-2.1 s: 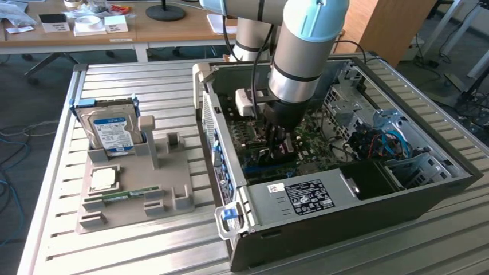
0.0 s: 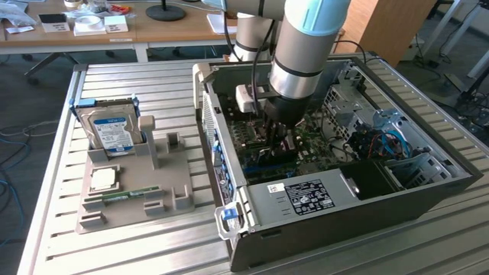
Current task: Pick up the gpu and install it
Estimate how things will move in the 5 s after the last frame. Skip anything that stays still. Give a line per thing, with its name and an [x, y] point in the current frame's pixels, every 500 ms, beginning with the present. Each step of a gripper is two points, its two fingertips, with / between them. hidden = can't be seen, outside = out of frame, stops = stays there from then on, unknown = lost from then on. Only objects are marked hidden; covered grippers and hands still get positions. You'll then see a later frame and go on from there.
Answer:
gripper: [268, 149]/[271, 158] [269, 147]/[272, 156] [269, 144]/[273, 153] [270, 141]/[273, 151] [271, 138]/[274, 148] [272, 135]/[275, 144] [272, 132]/[276, 141] [273, 129]/[277, 138] [274, 126]/[278, 135] [274, 124]/[278, 133] [275, 122]/[279, 131]

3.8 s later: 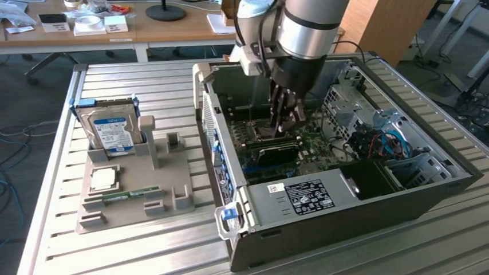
gripper: [273, 127]/[277, 137] [274, 124]/[278, 134] [275, 123]/[279, 132] [275, 122]/[279, 131] [275, 121]/[279, 131] [275, 121]/[279, 130] stops

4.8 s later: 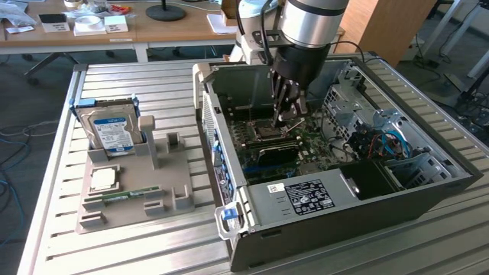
gripper: [277, 126]/[277, 126] [276, 129]/[276, 129] [276, 131]/[276, 131] [277, 131]/[277, 132] [277, 134]/[277, 134] [276, 137]/[276, 137] [275, 139]/[275, 139] [275, 141]/[275, 141] stops

